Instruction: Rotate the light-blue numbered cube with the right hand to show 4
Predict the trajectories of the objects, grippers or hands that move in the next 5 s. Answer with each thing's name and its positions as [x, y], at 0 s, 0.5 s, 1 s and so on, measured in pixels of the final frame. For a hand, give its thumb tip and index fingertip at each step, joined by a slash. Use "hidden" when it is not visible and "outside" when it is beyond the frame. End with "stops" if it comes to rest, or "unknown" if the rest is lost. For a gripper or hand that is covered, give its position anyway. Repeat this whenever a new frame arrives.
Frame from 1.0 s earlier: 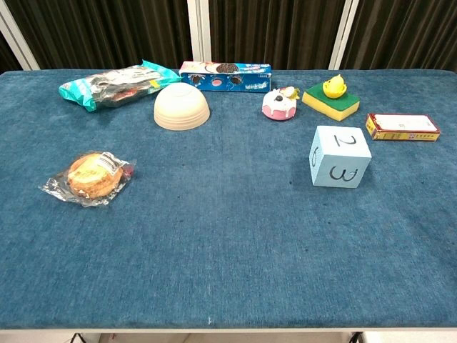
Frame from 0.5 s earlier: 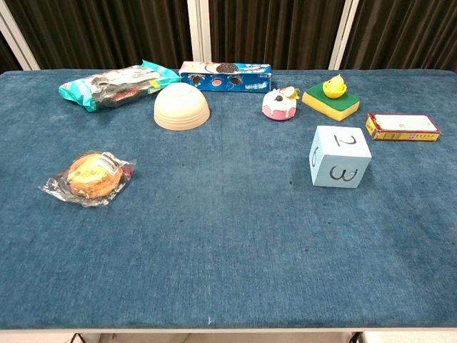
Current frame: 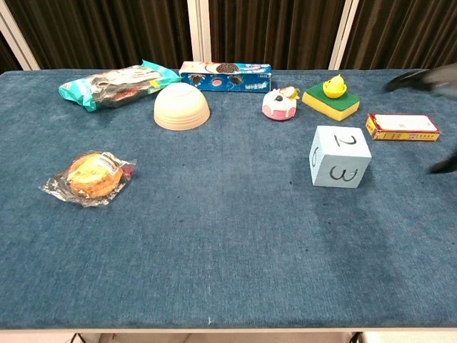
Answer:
light-blue numbered cube: [340, 156] [340, 156] [340, 156] [333, 141] [326, 124] [335, 149] [347, 156] [350, 156] [350, 156] [348, 152] [339, 132]
right robot hand: [429, 171]/[384, 89] [344, 180]/[310, 112] [332, 177]/[312, 134] [321, 154]/[311, 116] [321, 128]/[313, 96] [336, 154]/[327, 120] [369, 161]/[350, 99] [387, 164]/[355, 94] [348, 176]/[327, 120] [337, 169]/[325, 128] [330, 141]/[326, 100]

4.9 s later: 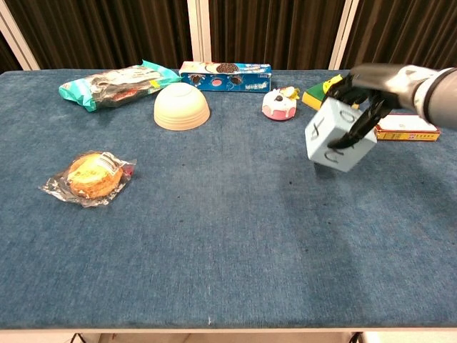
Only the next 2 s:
light-blue numbered cube: [340, 135] [338, 118] [323, 144] [334, 149] [334, 149]
right robot hand: [329, 146]/[323, 104] [333, 122]/[334, 86] [322, 149]/[320, 115] [340, 159]/[332, 114] [438, 137]/[423, 66]

